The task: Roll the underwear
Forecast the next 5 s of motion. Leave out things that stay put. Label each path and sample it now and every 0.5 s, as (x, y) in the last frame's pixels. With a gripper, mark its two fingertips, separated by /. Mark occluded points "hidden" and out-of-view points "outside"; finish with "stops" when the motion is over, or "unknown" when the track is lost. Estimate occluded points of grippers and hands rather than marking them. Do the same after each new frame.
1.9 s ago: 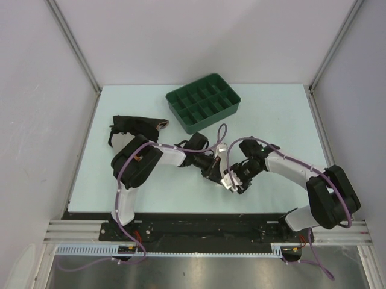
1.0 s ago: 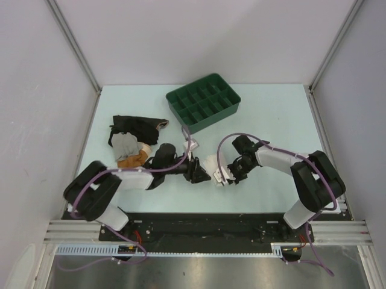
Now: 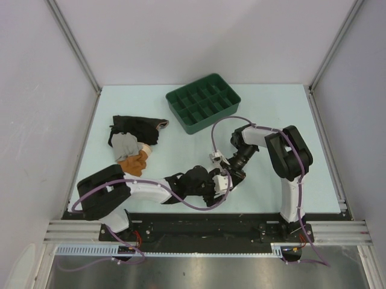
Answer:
robot's left gripper: (221, 183)/(225, 199) (222, 188)/(223, 191) (222, 188)/(222, 188) (221, 187)/(221, 187) (221, 186)/(221, 186) (207, 174)/(212, 179) (199, 185)/(204, 198) (220, 185)/(222, 202) (222, 185)/(223, 193) (223, 185)/(224, 191) (223, 188)/(223, 188)
robot's right gripper: (229, 190)/(229, 189) (229, 190)/(229, 189) (235, 176)/(234, 173) (236, 191)/(229, 180) (229, 186)/(225, 180) (225, 182)/(224, 180) (228, 191)/(227, 189) (226, 191)/(225, 190) (226, 190)/(226, 190) (227, 190)/(227, 189) (234, 173)/(233, 169)

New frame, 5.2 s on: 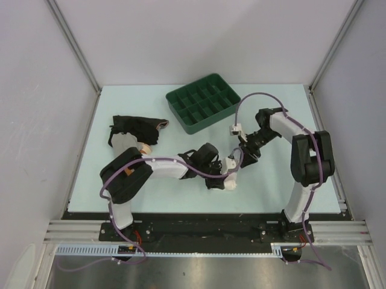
robot's left gripper: (223, 187)/(223, 187) (226, 185)/(226, 185) (226, 185)/(226, 185) (218, 178)/(221, 181) (205, 176)/(209, 185) (224, 181)/(225, 195) (219, 175)/(221, 189) (223, 178)/(224, 190) (223, 177)/(224, 189) (219, 175)/(222, 188) (218, 168)/(223, 185)
robot's right gripper: (240, 167)/(240, 162) (246, 190)/(240, 176) (234, 190)/(228, 178) (230, 182)/(229, 181) (230, 185)/(229, 184) stops

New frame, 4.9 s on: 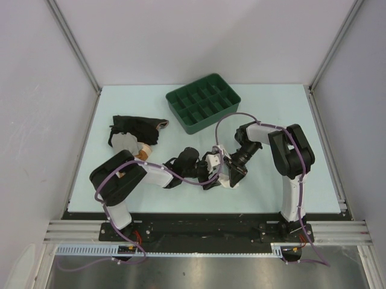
white underwear: (228, 182) (229, 182) (230, 181) (230, 181) (230, 182) (229, 183) (222, 179) (212, 154) (191, 110) (185, 110) (179, 120)
robot's left gripper: (216, 169)/(221, 183) (220, 169)/(225, 185) (223, 172)/(228, 186) (225, 177)/(230, 189) (228, 181)/(230, 187) (228, 185)/(228, 185) (222, 179)/(222, 180) (213, 166)/(213, 166) (189, 105)/(189, 105) (189, 106)/(189, 106) (176, 119)/(177, 119)
robot's right gripper: (231, 186)/(231, 185) (231, 186)/(231, 185) (232, 186)/(232, 185) (232, 186)/(232, 185) (232, 186)/(232, 185) (232, 185)/(232, 183) (243, 164)/(244, 157) (246, 158)/(246, 151) (249, 157)/(249, 149) (249, 157)/(247, 144) (223, 121)/(219, 105)

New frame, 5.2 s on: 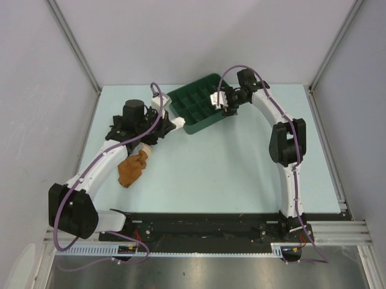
white underwear: (177, 123) (177, 130) (179, 130) (180, 132) (182, 135) (183, 140) (180, 127) (176, 105) (179, 103) (180, 106) (180, 112)
green divided tray: (203, 103) (205, 102) (210, 101) (209, 109) (210, 123) (208, 137) (203, 134) (207, 126) stops
robot's left gripper: (174, 126)/(174, 126) (175, 131)/(175, 131) (176, 133)/(176, 133) (178, 134)/(178, 134) (179, 137)/(179, 137) (180, 144)/(180, 144) (178, 131)/(179, 131) (175, 108)/(176, 108) (178, 104)/(178, 104) (180, 108)/(180, 108) (179, 115)/(179, 115)
robot's right gripper: (221, 114)/(218, 99) (223, 119)/(221, 112) (223, 119)/(223, 118) (225, 124)/(225, 123) (230, 136)/(230, 136) (232, 149)/(232, 149) (215, 154)/(215, 154) (202, 146)/(204, 144) (204, 137)/(208, 131) (213, 130)/(218, 124) (214, 131)/(219, 125)

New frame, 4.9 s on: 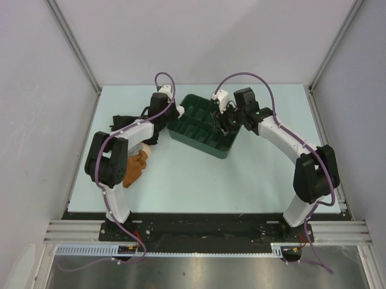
white underwear: (179, 111) (181, 114) (182, 117) (182, 121) (181, 122) (179, 123) stops
robot's left gripper: (178, 114)/(178, 114) (179, 117)/(180, 117) (180, 121)/(180, 121) (182, 124)/(182, 124) (179, 124)/(183, 124) (178, 123)/(184, 123) (177, 122)/(183, 122) (178, 117)/(184, 118) (160, 103)/(180, 107) (139, 124)/(159, 125) (135, 140)/(155, 141)
robot's right gripper: (214, 131)/(218, 125) (215, 130)/(220, 125) (215, 131)/(220, 125) (215, 131)/(219, 125) (215, 130)/(220, 125) (215, 131)/(220, 125) (214, 131)/(219, 125) (214, 131)/(219, 125) (223, 136)/(227, 125) (214, 143)/(216, 133) (226, 124)/(230, 117)

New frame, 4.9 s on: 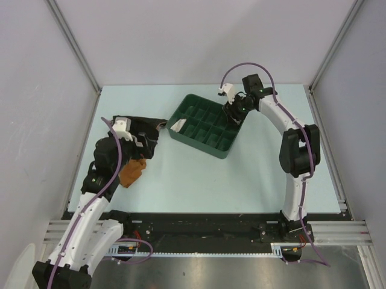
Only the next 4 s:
white underwear: (179, 125) (179, 125) (180, 123) (191, 110) (196, 105) stops
green divided tray: (206, 126) (206, 126) (207, 124) (217, 114) (223, 110) (222, 107) stops
robot's left gripper: (135, 140)/(155, 141) (134, 143)/(154, 145) (134, 146)/(153, 147) (134, 146)/(154, 147) (135, 147)/(154, 148) (135, 147)/(155, 148) (133, 141)/(153, 143) (119, 135)/(141, 138) (116, 142)/(138, 147)
robot's right gripper: (228, 123)/(232, 117) (217, 129)/(220, 124) (218, 128)/(218, 128) (229, 118)/(229, 118) (233, 114)/(233, 114) (233, 109)/(234, 108) (238, 102)/(245, 93) (260, 96)/(278, 89) (268, 97)/(289, 92)

